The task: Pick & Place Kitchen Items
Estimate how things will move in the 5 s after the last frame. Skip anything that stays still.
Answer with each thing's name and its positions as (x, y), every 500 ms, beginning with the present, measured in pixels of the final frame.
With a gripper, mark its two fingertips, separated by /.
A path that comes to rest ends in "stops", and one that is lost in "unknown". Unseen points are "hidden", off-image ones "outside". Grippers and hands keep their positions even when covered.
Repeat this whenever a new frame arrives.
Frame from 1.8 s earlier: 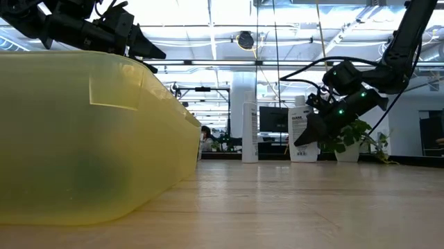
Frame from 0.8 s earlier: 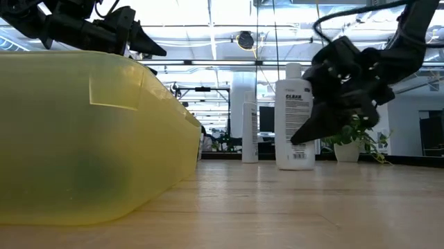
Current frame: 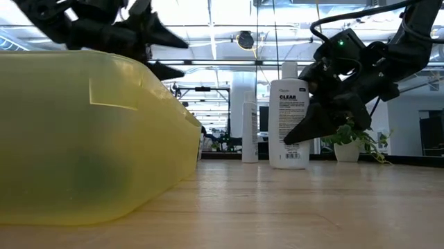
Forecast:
white bottle with black text label: (289, 117) (289, 117) (289, 117) (289, 117) (289, 117) (289, 117) (286, 113) (266, 87) (226, 63) (199, 65) (190, 87)
robot's left gripper: (192, 65)/(195, 37) (252, 42)/(261, 16) (281, 57)/(297, 44) (284, 58)/(299, 41) (288, 63)/(303, 49) (292, 60)/(304, 46) (294, 57)/(299, 52) (275, 32)/(281, 26) (230, 11)/(235, 8) (207, 23)/(213, 21) (195, 54)/(200, 52)
robot's right gripper: (289, 137)/(287, 136) (289, 136)/(287, 136) (289, 136)/(287, 136) (289, 136)/(287, 136) (288, 135)/(287, 135) (289, 136)/(287, 136) (288, 135)/(287, 135) (287, 126)/(281, 131) (294, 132)/(284, 138) stops

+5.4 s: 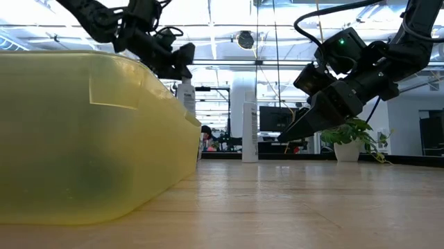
white bottle with black text label: (186, 109) (191, 128) stops
white bottle with blue label: (250, 128) (250, 128) (250, 128) (250, 128) (250, 128) (251, 128) (251, 129) (253, 129) (249, 129) (237, 127) (236, 123)
robot's left gripper: (191, 70)/(196, 68) (197, 91)/(203, 90) (196, 92)/(208, 89) (195, 63)/(206, 56) (194, 58)/(205, 52) (193, 59)/(204, 53) stops
robot's right gripper: (291, 129)/(282, 135) (291, 128)/(281, 134) (291, 128)/(281, 134) (292, 129)/(281, 134) (276, 126)/(279, 123) (265, 113)/(270, 115) (246, 123)/(256, 125) (254, 128)/(268, 126) (257, 127)/(265, 126) (246, 127)/(247, 127) (254, 128)/(253, 128)

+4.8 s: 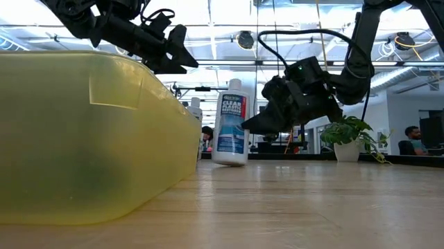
white bottle with blue label: (232, 124) (242, 121) (252, 118) (252, 118) (252, 118) (252, 118) (251, 118) (250, 119) (250, 119) (249, 114) (232, 94)
robot's left gripper: (193, 62)/(204, 56) (203, 59)/(211, 48) (233, 34)/(238, 18) (258, 61)/(268, 53) (259, 76)/(268, 70) (263, 73)/(268, 69) (265, 70)/(269, 67) (264, 69)/(271, 62) (259, 73)/(265, 67) (259, 72)/(263, 70) (243, 42)/(247, 40)
robot's right gripper: (250, 127)/(249, 128) (270, 125)/(269, 125) (275, 132)/(275, 132) (276, 132)/(275, 132) (276, 132)/(275, 132) (276, 132)/(275, 132) (276, 132)/(274, 132) (280, 140)/(278, 140) (278, 137)/(276, 137) stops

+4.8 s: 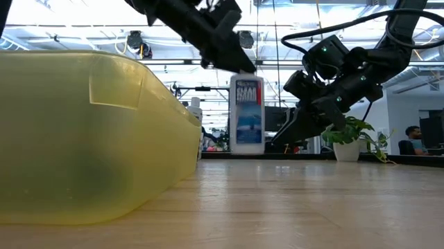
white bottle with blue label: (248, 107) (207, 73) (199, 94) (190, 114) (185, 126) stops
robot's left gripper: (256, 64)/(260, 61) (217, 34)/(221, 33) (194, 78)/(199, 77) (188, 95)/(194, 94) (184, 92)/(197, 89) (160, 30)/(169, 18) (115, 29)/(120, 16) (125, 54)/(125, 42) (128, 70)/(124, 59) stops
robot's right gripper: (278, 137)/(276, 137) (277, 136)/(275, 136) (277, 136)/(276, 136) (277, 136)/(275, 136) (277, 136)/(275, 136) (277, 136)/(275, 136) (277, 136)/(275, 136) (277, 136)/(275, 136) (277, 135)/(275, 135) (312, 67)/(310, 70) (342, 39)/(339, 42)

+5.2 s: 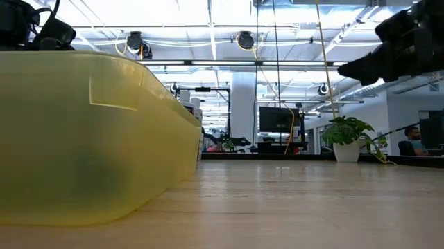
robot's right gripper: (344, 61)/(341, 63) (343, 68)/(340, 70) (344, 81)/(341, 82) (341, 66)/(338, 67) stops

